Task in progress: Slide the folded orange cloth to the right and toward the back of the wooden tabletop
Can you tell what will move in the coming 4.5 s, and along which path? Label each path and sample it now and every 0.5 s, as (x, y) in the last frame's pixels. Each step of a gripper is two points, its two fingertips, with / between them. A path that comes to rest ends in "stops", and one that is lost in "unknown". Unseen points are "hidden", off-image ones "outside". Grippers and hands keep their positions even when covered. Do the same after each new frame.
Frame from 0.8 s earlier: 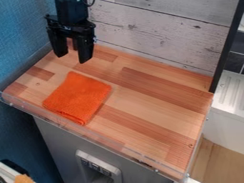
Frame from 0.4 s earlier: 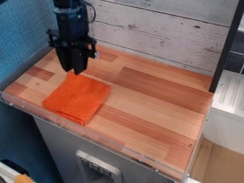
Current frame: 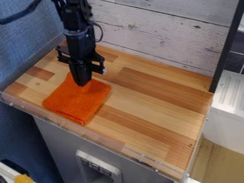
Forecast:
folded orange cloth: (77, 97) (77, 97) (77, 97) (90, 91) (103, 85) (113, 81) stops
black robot gripper: (80, 84)/(83, 85) (82, 94)/(85, 94) (83, 100)/(86, 100) (96, 93)/(99, 94) (109, 87)/(112, 88) (118, 82)/(123, 83) (110, 74)/(124, 77) (92, 52)/(115, 58) (77, 41)/(101, 47) (66, 35)/(90, 40)

